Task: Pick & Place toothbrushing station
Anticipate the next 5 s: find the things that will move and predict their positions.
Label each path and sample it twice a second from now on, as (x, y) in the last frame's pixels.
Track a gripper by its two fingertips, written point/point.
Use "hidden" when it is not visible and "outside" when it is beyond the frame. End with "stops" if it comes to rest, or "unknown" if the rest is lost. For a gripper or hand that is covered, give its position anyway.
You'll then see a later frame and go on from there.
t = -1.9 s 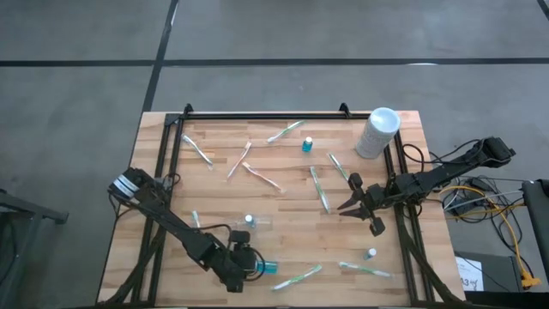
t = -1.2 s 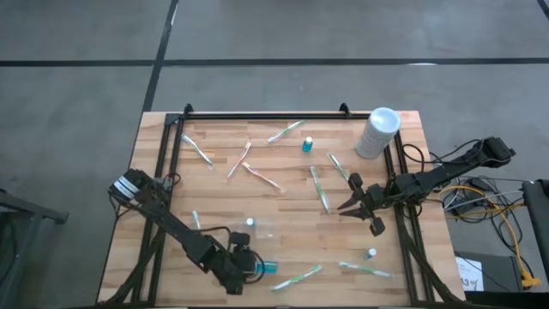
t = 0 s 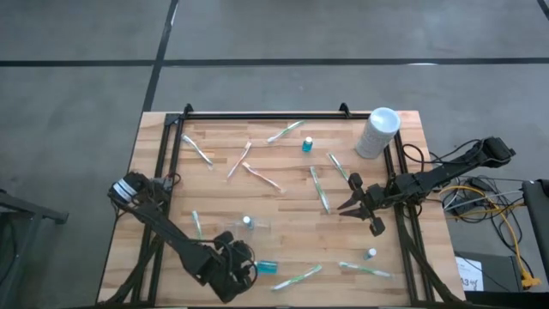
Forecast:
small blue mouthwash bottle: (263, 267) (263, 267) (263, 267) (263, 268) (263, 268) (262, 268) hidden hidden hidden (229, 222) (231, 222)
robot's left gripper: (248, 252)/(253, 263) (254, 259)/(257, 272) (255, 262)/(258, 275) (254, 265)/(256, 276) (254, 267)/(255, 273) (251, 265)/(252, 271) (232, 255)/(235, 262) (224, 247)/(227, 253) (225, 232)/(229, 238) (221, 224)/(225, 229) (221, 220)/(226, 225)

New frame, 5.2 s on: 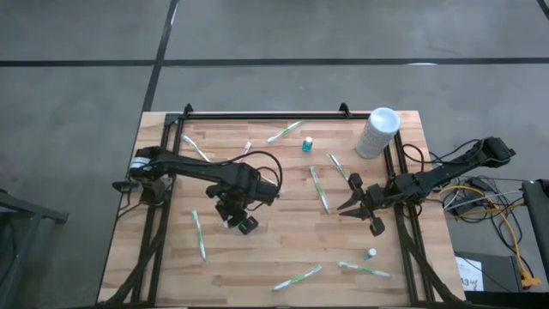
robot's left gripper: (224, 220)/(228, 225) (224, 222)/(228, 226) (224, 221)/(230, 227) (230, 218)/(235, 223) (271, 194)/(276, 205) (289, 174)/(295, 188) (276, 150)/(279, 164) (247, 147)/(249, 161) (236, 145)/(239, 159) (227, 143)/(230, 157) (223, 145)/(226, 158)

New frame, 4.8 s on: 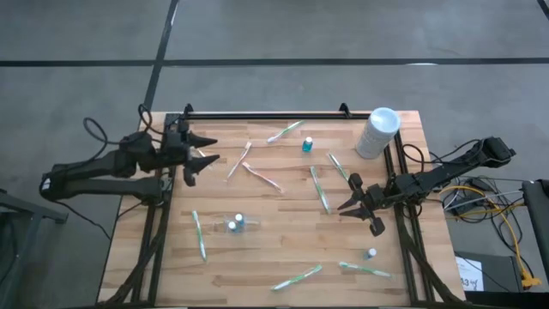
robot's right gripper: (339, 213)/(337, 210) (339, 213)/(337, 210) (339, 213)/(337, 210) (339, 213)/(337, 210) (339, 213)/(337, 210) (335, 175)/(335, 173) (319, 164)/(323, 159) (305, 151)/(312, 143) (306, 147)/(313, 140) (304, 144)/(311, 137) (303, 145)/(308, 137)

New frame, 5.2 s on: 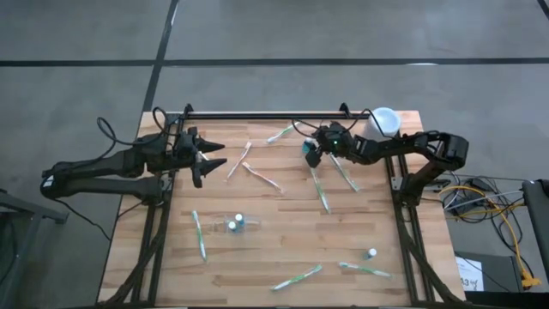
small blue mouthwash bottle: (307, 144) (307, 144) (307, 144) (310, 145) (308, 142) (306, 139) (298, 148) (291, 175) (272, 194) (251, 211) (235, 217)
robot's right gripper: (304, 142)/(310, 135) (305, 140)/(311, 133) (301, 141)/(308, 134) (302, 140)/(308, 134) (303, 138)/(306, 135) (301, 133)/(304, 130) (294, 137)/(295, 134) (288, 171)/(287, 166) (276, 196)/(275, 191) (243, 209)/(242, 204) (226, 216)/(225, 211)

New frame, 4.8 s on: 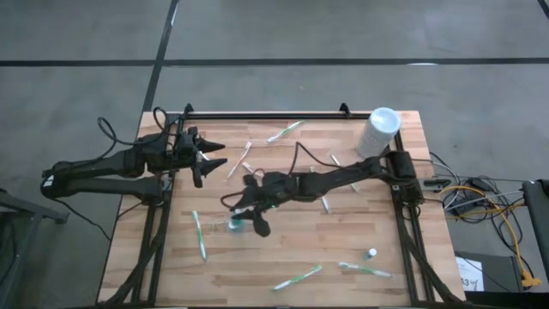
clear plastic organizer tray: (233, 227) (233, 227) (233, 227) (233, 227) (233, 227) (233, 228) (234, 228) (234, 229) (235, 228) (236, 227) (246, 226)
small blue mouthwash bottle: (232, 227) (232, 227) (232, 227) (232, 227) (232, 227) (232, 228) (232, 228) (232, 229) (232, 228) (232, 227) (244, 226)
small blue mouthwash bottle: (237, 219) (232, 215) (238, 219) (238, 220) (239, 221) (240, 223) (241, 224) (242, 226) (243, 221) (249, 221) (255, 219)
robot's right gripper: (231, 216)/(230, 210) (224, 211)/(224, 206) (231, 216)/(230, 211) (234, 221)/(233, 216) (233, 221)/(232, 216) (237, 220)/(236, 214) (237, 223)/(236, 217) (237, 225)/(236, 220) (238, 218)/(237, 212) (247, 218)/(247, 213) (255, 219)/(255, 214)

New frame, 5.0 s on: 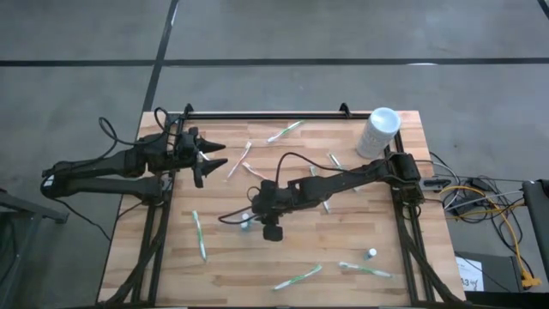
clear plastic organizer tray: (246, 226) (252, 225) (257, 224) stops
small blue mouthwash bottle: (249, 219) hidden hidden hidden hidden hidden hidden hidden hidden hidden (260, 217)
small blue mouthwash bottle: (244, 226) (251, 226) (257, 226) (260, 226) (259, 226) (259, 226) hidden hidden hidden hidden (259, 226)
robot's right gripper: (255, 219)/(255, 214) (265, 220)/(265, 215) (261, 213)/(260, 208) (245, 215)/(245, 209) (245, 218)/(245, 212) (245, 218)/(245, 213) (246, 219)/(246, 212) (246, 219)/(246, 212) (245, 210)/(245, 204) (246, 193)/(248, 185) (249, 187)/(251, 179)

